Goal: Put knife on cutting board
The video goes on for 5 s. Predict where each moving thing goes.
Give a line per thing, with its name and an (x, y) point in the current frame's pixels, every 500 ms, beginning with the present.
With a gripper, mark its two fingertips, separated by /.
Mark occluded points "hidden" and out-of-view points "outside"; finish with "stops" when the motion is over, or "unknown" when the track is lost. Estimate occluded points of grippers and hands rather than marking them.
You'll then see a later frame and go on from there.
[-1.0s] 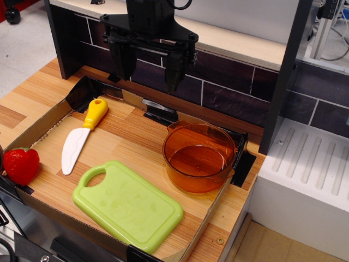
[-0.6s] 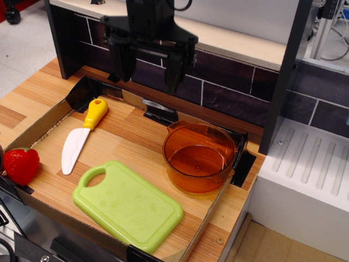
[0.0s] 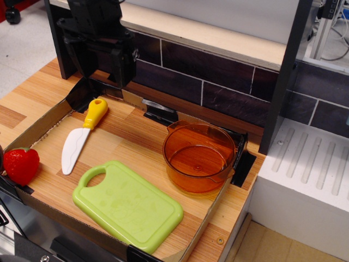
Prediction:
toy knife with yellow handle and white blade: (83, 134) (83, 134) (84, 134) (85, 134) (86, 135) (91, 126) (100, 140) (111, 172) (125, 200) (127, 201) (128, 201)
black two-finger robot gripper: (86, 77)/(123, 88) (81, 100)/(115, 111) (80, 112)/(112, 125) (84, 115)/(112, 127) (92, 112)/(110, 120) (88, 103)/(111, 108) (78, 116)/(108, 114) (79, 150)/(111, 145) (92, 175)/(124, 169) (83, 178)/(128, 172) (75, 144)/(127, 138)

